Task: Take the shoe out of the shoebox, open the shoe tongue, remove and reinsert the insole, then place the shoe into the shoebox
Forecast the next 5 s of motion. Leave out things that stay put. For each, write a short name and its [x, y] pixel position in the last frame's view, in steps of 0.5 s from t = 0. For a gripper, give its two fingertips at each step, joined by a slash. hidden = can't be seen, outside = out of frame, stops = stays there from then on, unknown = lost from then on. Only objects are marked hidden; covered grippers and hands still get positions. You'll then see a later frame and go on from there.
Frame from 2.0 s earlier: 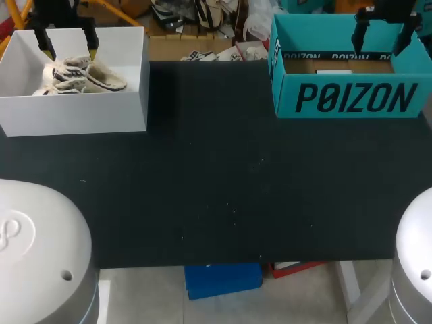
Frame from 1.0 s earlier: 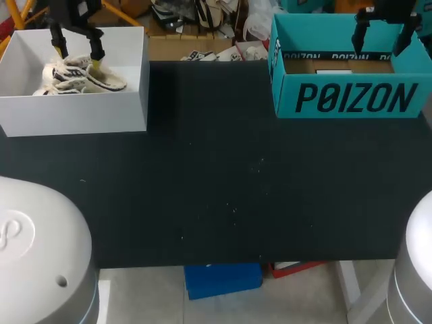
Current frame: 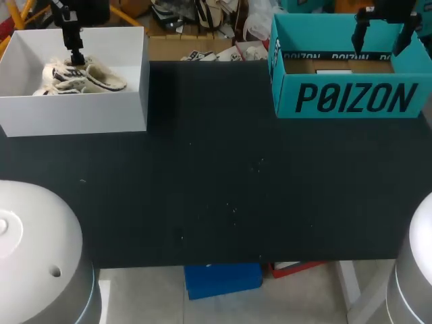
black and white canvas shoe: [76, 99] [76, 99] [76, 99] [76, 99] [76, 99] [76, 99] [76, 99] [77, 101] [78, 91] [76, 71] [89, 41]
robot's left gripper: [78, 42]/[82, 67] [70, 53]/[71, 78] [65, 62]/[65, 78] [67, 72]/[67, 81] [73, 78]/[73, 85] [82, 87]/[81, 92] [85, 94]/[84, 98] [85, 97]/[85, 98] [84, 86]/[84, 86] [80, 63]/[80, 63] [94, 32]/[94, 32]

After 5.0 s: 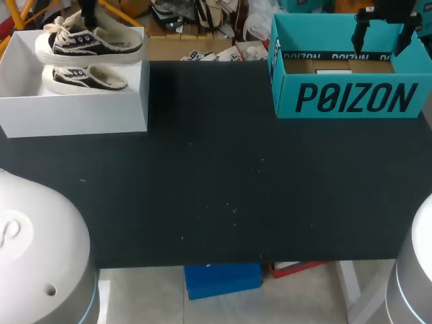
black and white canvas shoe: [89, 41] [129, 63] [169, 85] [209, 107] [210, 135] [208, 151] [210, 156] stops
robot's left gripper: [94, 32]/[94, 32] [147, 28]/[147, 28] [193, 60]/[193, 61] [212, 96]/[213, 96] [214, 125]/[214, 125] [212, 145]/[212, 145] [218, 147]/[218, 148] [219, 127]/[217, 142] [206, 113]/[204, 137] stops

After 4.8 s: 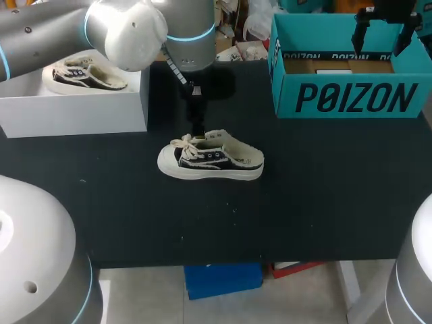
robot's left gripper: [204, 114]/[202, 139] [208, 116]/[206, 142] [193, 131]/[190, 159] [173, 133]/[171, 163] [170, 130]/[169, 157] stops
robot's right gripper: [358, 55]/[392, 55] [358, 55]/[392, 55] [358, 55]/[392, 55] [358, 55]/[392, 55] [358, 55]/[392, 55] [353, 56]/[386, 47] [359, 72]/[383, 47] [343, 98]/[352, 70] [342, 97]/[348, 68] [330, 113]/[331, 86] [325, 124]/[325, 95]

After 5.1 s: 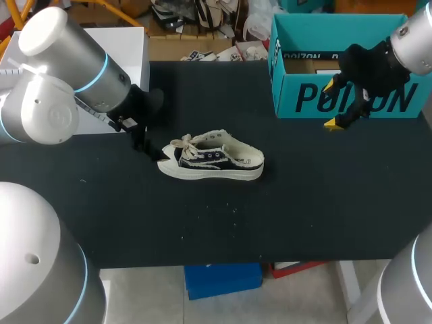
robot's left gripper: [170, 130]/[168, 158] [170, 130]/[168, 158] [170, 130]/[168, 158] [170, 130]/[168, 158] [170, 130]/[168, 158] [170, 130]/[168, 158] [170, 130]/[168, 158] [170, 130]/[168, 158] [170, 130]/[168, 158] [177, 129]/[183, 154] [182, 126]/[192, 150]
robot's right gripper: [326, 125]/[325, 96] [308, 141]/[306, 112] [284, 161]/[283, 131] [261, 167]/[260, 138] [249, 171]/[249, 144] [244, 169]/[245, 143] [244, 176]/[245, 150] [241, 177]/[244, 151] [241, 177]/[243, 155] stops

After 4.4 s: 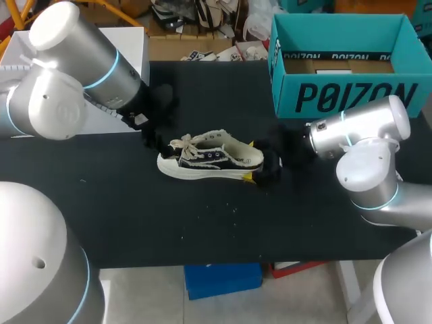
robot's left gripper: [174, 130]/[177, 156] [182, 126]/[192, 150] [183, 120]/[200, 139] [181, 121]/[207, 126] [180, 127]/[208, 126] [188, 120]/[219, 122] [195, 132]/[227, 135] [206, 129]/[239, 134] [204, 128]/[236, 134] [206, 134]/[238, 141] [207, 144]/[238, 155]

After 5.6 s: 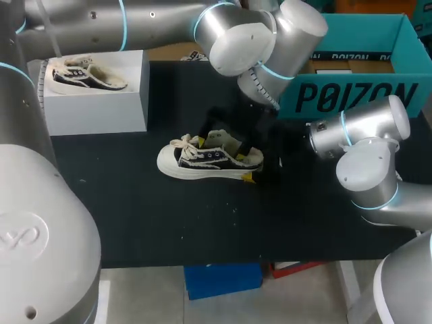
robot's left gripper: [202, 145]/[231, 158] [199, 145]/[226, 157] [209, 149]/[215, 152] [215, 143]/[216, 144] [211, 139]/[212, 139] [196, 140]/[197, 141] [185, 139]/[185, 139] [177, 142]/[178, 142] [172, 149]/[173, 149] [168, 156]/[169, 156] [162, 147]/[183, 151]

